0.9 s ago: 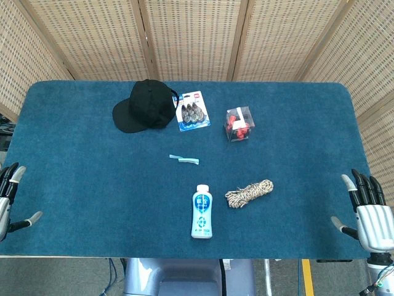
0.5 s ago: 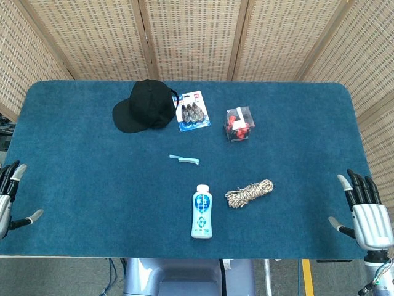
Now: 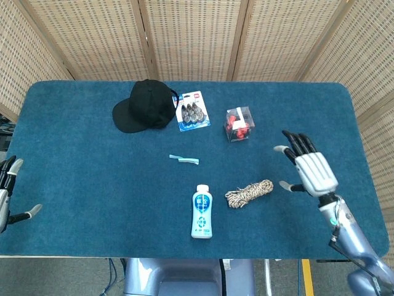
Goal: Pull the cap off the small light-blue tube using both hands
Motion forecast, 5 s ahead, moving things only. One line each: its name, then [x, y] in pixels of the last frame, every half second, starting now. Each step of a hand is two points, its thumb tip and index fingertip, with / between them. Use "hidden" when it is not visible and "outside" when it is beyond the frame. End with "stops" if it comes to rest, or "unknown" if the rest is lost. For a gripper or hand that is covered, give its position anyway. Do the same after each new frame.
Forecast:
left hand: [41, 206]/[22, 160] [42, 200]/[23, 155] [40, 198]/[21, 154] [38, 197]/[19, 153] [38, 197]/[19, 153] [37, 196]/[17, 152] [38, 196]/[19, 152] [50, 176]/[43, 138] [89, 160]/[90, 137] [136, 158]/[138, 143] [161, 160]/[163, 147]
right hand: [281, 183]/[275, 149] [221, 161]/[210, 133] [203, 161]/[197, 142] [197, 164]/[194, 148] [195, 166]/[192, 151] [194, 165]/[191, 154] [193, 163]/[191, 155] [194, 161]/[191, 155] [196, 163]/[193, 157] [199, 163]/[196, 157] [200, 162]/[198, 157]

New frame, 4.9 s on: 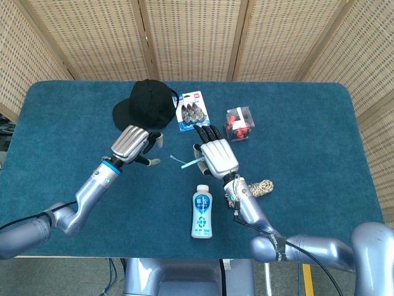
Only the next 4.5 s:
light-blue tube: [193, 163] [194, 163] [195, 163] [196, 162] [197, 163] [196, 164] [196, 164] [199, 160] [220, 155] [228, 165]
thin light-blue cap: [177, 160] [179, 160] [181, 160] [182, 159] [183, 159] [182, 159] [182, 159] [182, 157] [144, 143] [127, 159]
left hand: [159, 160]/[161, 146] [169, 160]/[170, 150] [175, 160]/[176, 153] [176, 159]/[176, 152] [175, 158]/[175, 152] [176, 158]/[176, 152] [177, 158]/[177, 152] [175, 157]/[176, 153] [136, 145]/[136, 142] [110, 150]/[113, 116]
right hand: [200, 162]/[198, 157] [201, 163]/[199, 157] [203, 162]/[200, 157] [204, 162]/[201, 157] [204, 163]/[202, 157] [203, 163]/[201, 158] [203, 164]/[201, 159] [206, 162]/[205, 157] [227, 156]/[225, 151] [234, 162]/[233, 129]

